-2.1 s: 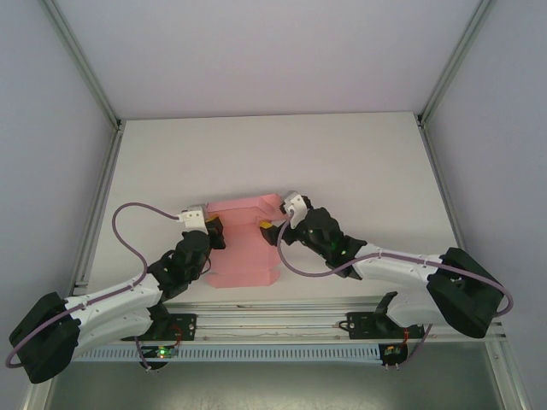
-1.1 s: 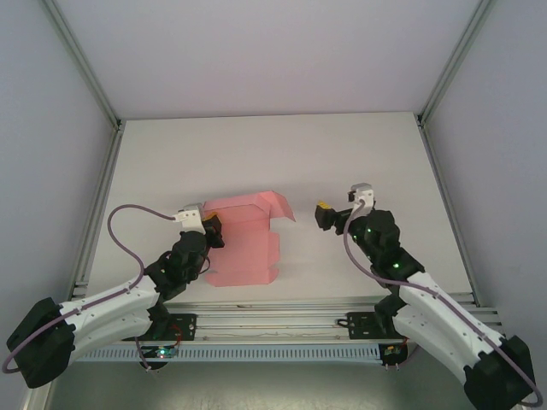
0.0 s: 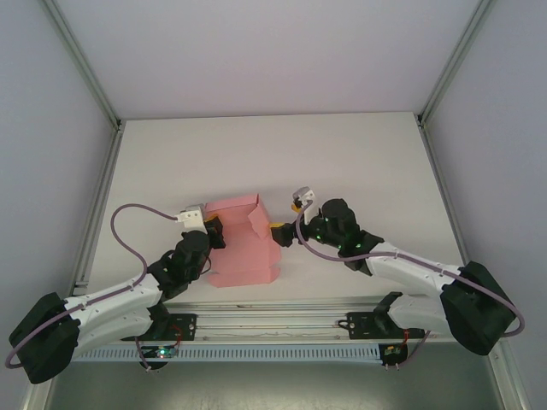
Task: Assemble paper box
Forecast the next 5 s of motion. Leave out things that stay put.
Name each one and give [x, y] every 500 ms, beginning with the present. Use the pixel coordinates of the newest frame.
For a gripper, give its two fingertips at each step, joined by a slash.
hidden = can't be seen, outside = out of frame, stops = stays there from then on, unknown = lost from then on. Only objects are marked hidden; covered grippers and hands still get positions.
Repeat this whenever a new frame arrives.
pink paper box: [241, 241] [241, 241] [243, 238] [245, 233] [246, 230] [252, 229] [253, 229] [250, 228] [250, 227] [251, 229] [255, 227]
robot's left gripper: [215, 215]/[216, 215] [215, 215]/[216, 215] [217, 215]/[218, 215] [217, 215]/[218, 215] [213, 212]/[214, 212] [220, 212]/[221, 211] [225, 210]/[226, 210] stops
robot's right gripper: [270, 224]/[289, 206] [264, 224]/[283, 204] [257, 221]/[272, 203] [260, 204]/[263, 202] [264, 192]/[264, 192] [272, 193]/[272, 193] [273, 194]/[277, 192] [258, 204]/[284, 188] [271, 203]/[293, 188] [265, 203]/[279, 194] [270, 199]/[275, 196]

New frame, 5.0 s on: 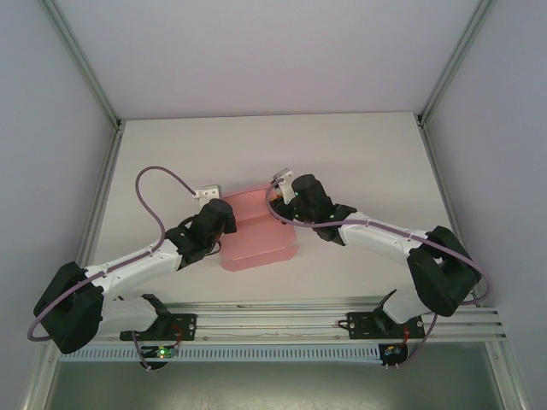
pink paper box: [255, 228] [258, 219] [255, 216] [255, 222] [255, 232] [263, 233] [261, 248] [272, 243] stops
robot's left gripper: [225, 207]/[226, 207] [224, 202]/[226, 202] [226, 202]/[227, 202] [226, 207]/[227, 207] [226, 207]/[228, 207] [256, 200]/[257, 200] [266, 225]/[266, 225] [273, 222]/[274, 223] [277, 197]/[283, 223] [246, 160]/[274, 184] [174, 201]/[210, 201]
robot's right gripper: [269, 199]/[275, 196] [273, 184]/[275, 184] [277, 184]/[278, 183] [271, 193]/[286, 184] [287, 197]/[313, 181] [328, 202]/[357, 196] [332, 203]/[361, 198] [333, 202]/[363, 198] [334, 204]/[364, 200] [314, 214]/[340, 202] [266, 219]/[279, 198]

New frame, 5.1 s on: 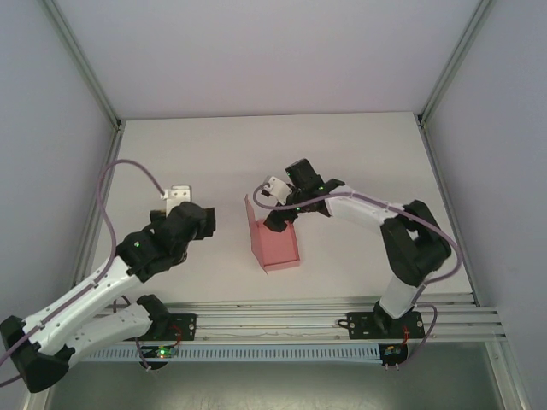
pink paper box: [272, 242] [267, 236] [257, 219] [271, 205] [274, 204] [274, 204] [274, 203] [271, 199] [270, 198] [271, 199] [274, 204]
robot's left gripper: [169, 209]/[205, 208] [168, 220]/[202, 216] [169, 220]/[203, 215] [179, 219]/[212, 216] [208, 207]/[240, 210] [231, 186]/[255, 192] [244, 187]/[250, 190] [244, 186]/[245, 186] [246, 185]/[247, 185] [244, 188]/[244, 188] [251, 192]/[252, 192]
robot's right gripper: [265, 220]/[277, 199] [266, 225]/[273, 211] [274, 214]/[277, 211] [295, 218]/[299, 217] [293, 206]/[306, 205] [296, 187]/[319, 173] [295, 186]/[303, 179] [296, 184]/[297, 184] [295, 184]/[295, 184] [290, 183]/[290, 183] [295, 191]/[295, 191]

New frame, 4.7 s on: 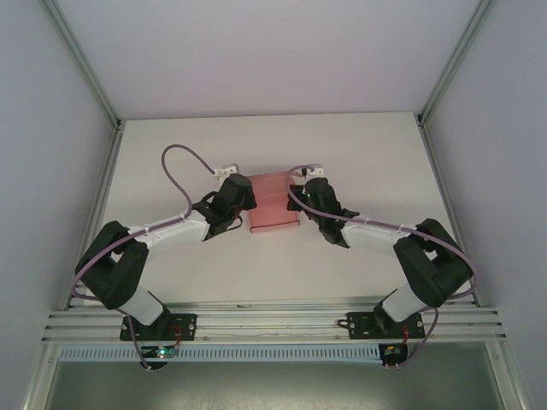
pink paper box: [273, 201] [276, 206] [279, 211] [281, 218] [281, 223] [277, 225] [277, 223] [279, 220] [278, 220] [278, 223] [279, 225]
robot's left gripper: [246, 188]/[246, 188] [254, 199]/[254, 199] [257, 208]/[266, 209] [238, 214]/[268, 216] [221, 210]/[247, 198] [239, 218]/[260, 203] [240, 228]/[257, 215] [245, 228]/[259, 219] [248, 225]/[260, 218] [256, 220]/[259, 218] [252, 220]/[253, 220]
robot's right gripper: [291, 185]/[291, 185] [297, 197]/[297, 197] [302, 203]/[302, 203] [304, 208]/[304, 208] [301, 212]/[302, 211] [296, 214]/[297, 214] [294, 224]/[301, 223] [296, 233]/[313, 231] [303, 217]/[331, 214] [304, 211]/[331, 210] [301, 213]/[325, 216]

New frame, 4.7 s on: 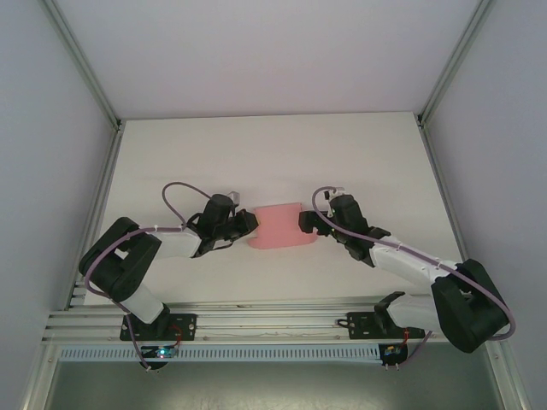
pink paper box: [279, 225] [279, 224] [279, 223] [281, 221] [283, 220] [285, 219] [285, 215] [290, 207] [291, 213] [287, 215] [282, 220]
robot's left gripper: [257, 220]/[258, 219] [254, 219]/[254, 219] [256, 218]/[256, 218] [257, 218]/[257, 218] [249, 215]/[263, 206] [227, 195]/[251, 193] [253, 197]/[276, 223] [277, 214]/[287, 244] [278, 204]/[288, 226] [282, 213]/[286, 226] [273, 211]/[278, 224]
robot's right gripper: [303, 213]/[329, 213] [298, 215]/[321, 218] [288, 216]/[304, 222] [292, 211]/[299, 215] [295, 209]/[300, 212] [298, 209]/[303, 213] [297, 207]/[303, 212] [301, 199]/[306, 206] [301, 206]/[305, 215] [299, 203]/[307, 220] [318, 192]/[333, 208]

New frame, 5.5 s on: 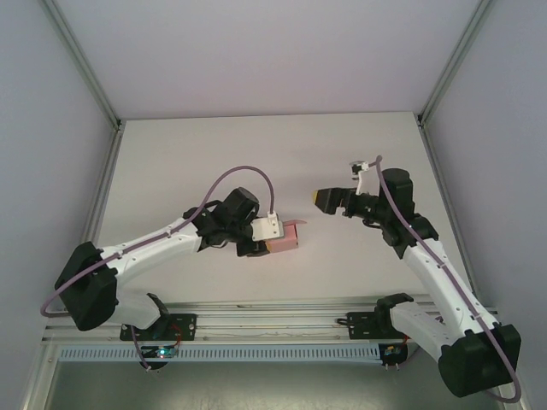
robot's right gripper: [313, 193]/[331, 192] [295, 218]/[308, 206] [293, 227]/[303, 219] [293, 229]/[299, 224] [296, 230]/[298, 228] stops

